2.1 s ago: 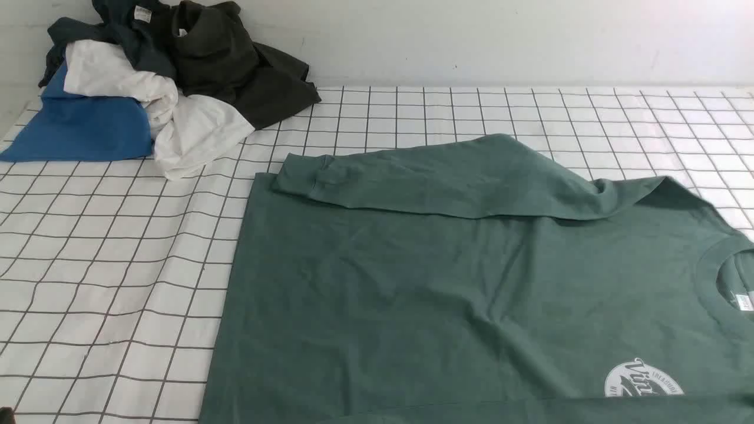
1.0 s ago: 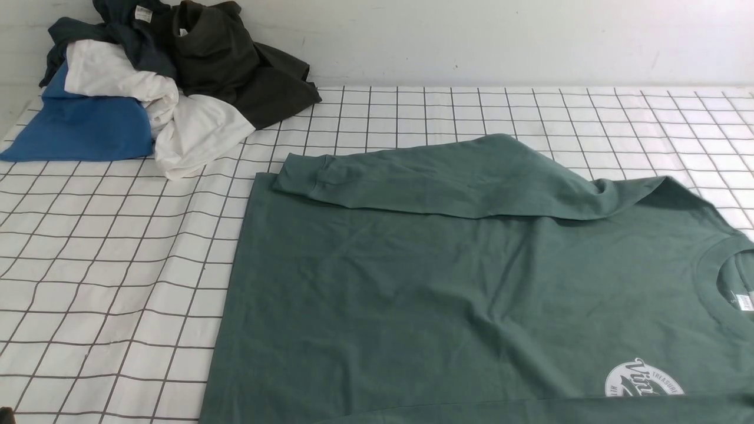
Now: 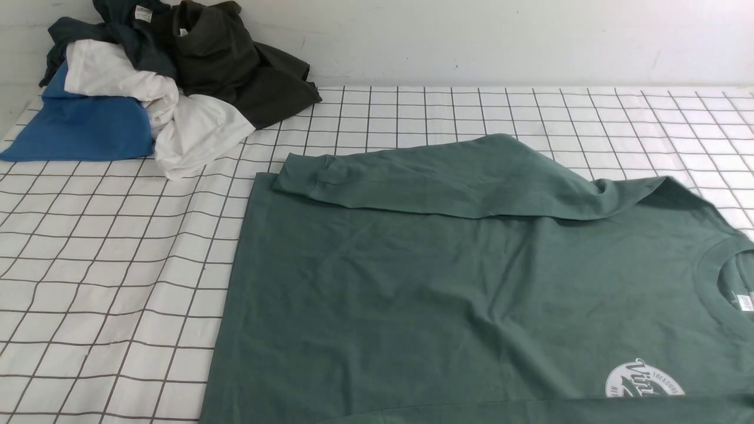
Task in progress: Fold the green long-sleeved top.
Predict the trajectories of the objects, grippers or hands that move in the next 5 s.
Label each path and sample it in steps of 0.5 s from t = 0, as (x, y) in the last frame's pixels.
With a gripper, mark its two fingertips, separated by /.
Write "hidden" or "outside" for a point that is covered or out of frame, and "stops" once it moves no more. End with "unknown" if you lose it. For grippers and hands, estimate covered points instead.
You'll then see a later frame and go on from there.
robot's left gripper: outside outside outside outside outside (38, 410)/(38, 410) outside outside outside (247, 278)/(248, 279) (249, 244)/(253, 246)
robot's right gripper: outside outside outside outside outside outside (671, 385)/(671, 385) (682, 422)/(682, 422) (682, 422)/(682, 422) (696, 404)/(696, 404) (723, 357)/(723, 357)

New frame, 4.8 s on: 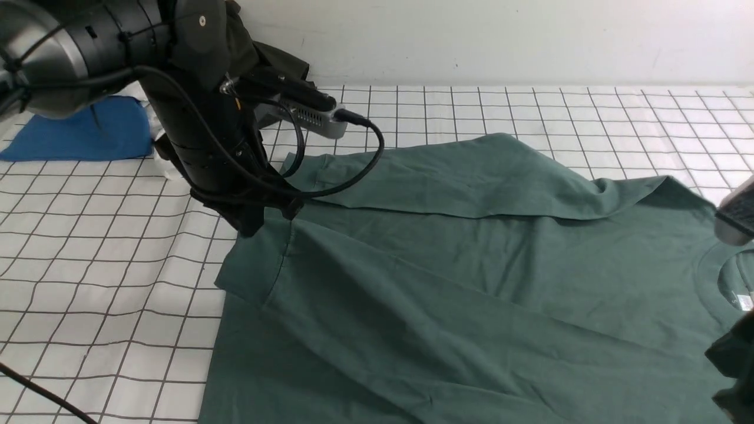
green long-sleeved top: (488, 310) (488, 310) (488, 310) (488, 310) (487, 310) (485, 321) stops
robot's left gripper: (249, 228)/(250, 229) (246, 214)/(275, 224) (267, 163)/(302, 167) (285, 176)/(303, 177) (275, 155)/(277, 155) (225, 214)/(228, 214) (194, 297)/(221, 305) outside outside outside outside
robot's right gripper: (722, 360)/(722, 360) (721, 355)/(721, 355) (700, 324)/(700, 324) (700, 324)/(700, 324) (700, 324)/(700, 324) (703, 325)/(703, 325) (714, 348)/(714, 348) (723, 383)/(723, 383) (745, 381)/(745, 381) stops

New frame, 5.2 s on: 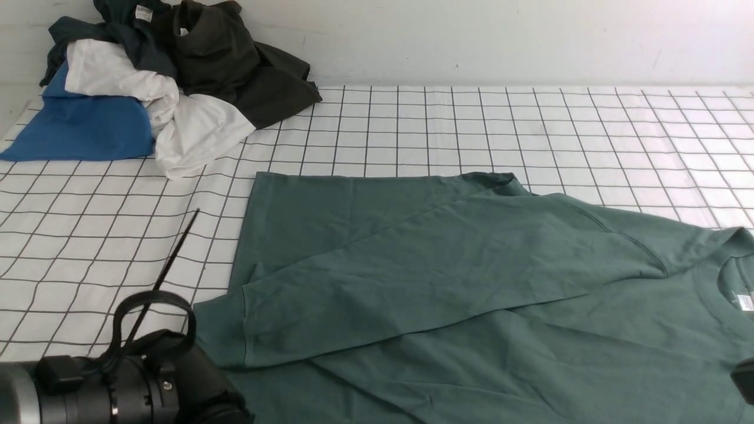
green long-sleeved top: (484, 325) (484, 325) (484, 325) (482, 325) (481, 325) (481, 325) (480, 324) (472, 306) (463, 278) (467, 258) (471, 237)
robot's left gripper: outside outside outside outside outside outside outside outside (181, 251)/(182, 254) (192, 154)/(193, 156) (228, 154)/(229, 155)
robot's right gripper: (745, 381)/(745, 381) (747, 380)/(747, 380) (747, 380)/(747, 380) (721, 376)/(721, 376) outside/(699, 418) outside outside outside (690, 288)/(692, 286) (646, 201)/(647, 200) (613, 184)/(614, 183)

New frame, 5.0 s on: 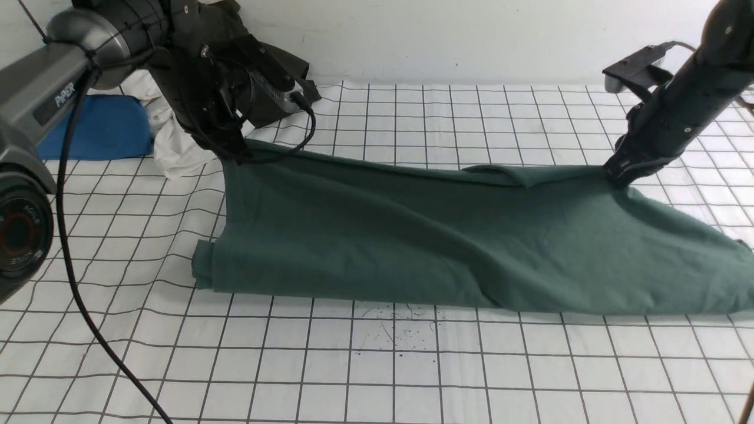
green long-sleeved top: (471, 238) (471, 232) (471, 236) (471, 239) (471, 241) (472, 240) (472, 226) (451, 210) (398, 232) (383, 239) (381, 240)
robot's left gripper: (227, 151)/(228, 152) (227, 157)/(237, 165) (221, 138)/(245, 150) (241, 291)/(241, 291) (238, 298)/(238, 298) (240, 298)/(240, 298) (213, 205)/(213, 205) (167, 139)/(167, 139) (144, 122)/(144, 122) (158, 123)/(158, 123) (121, 178)/(121, 178)
robot's right gripper: (614, 184)/(615, 183) (607, 169)/(630, 163) (546, 185)/(569, 182) (690, 189)/(717, 189) (705, 274)/(753, 283) (702, 279)/(735, 283) outside (438, 82)/(441, 81) (266, 166)/(295, 156) (320, 172)/(337, 163) (282, 231)/(282, 231)

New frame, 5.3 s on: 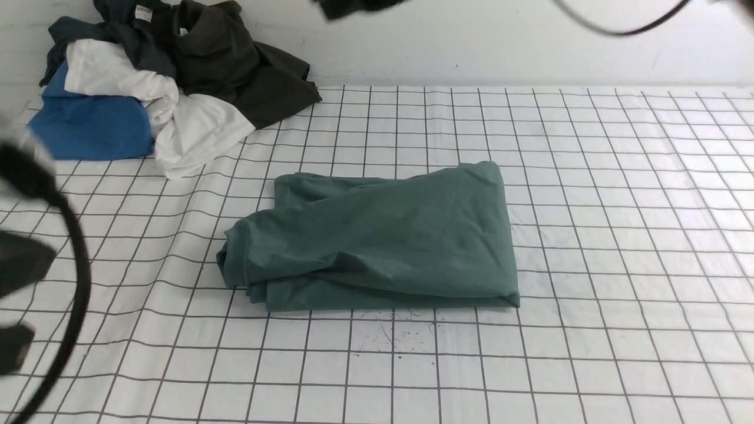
robot's left gripper: (39, 264)/(39, 264) (33, 395)/(33, 395) (19, 383)/(19, 383) (19, 383)/(19, 383) (19, 383)/(20, 383) (20, 383)/(20, 383) (21, 386)/(21, 386) (21, 386)/(21, 386) (18, 335)/(18, 335) outside outside
robot's right gripper: outside (615, 68)/(615, 68) outside outside outside outside stops

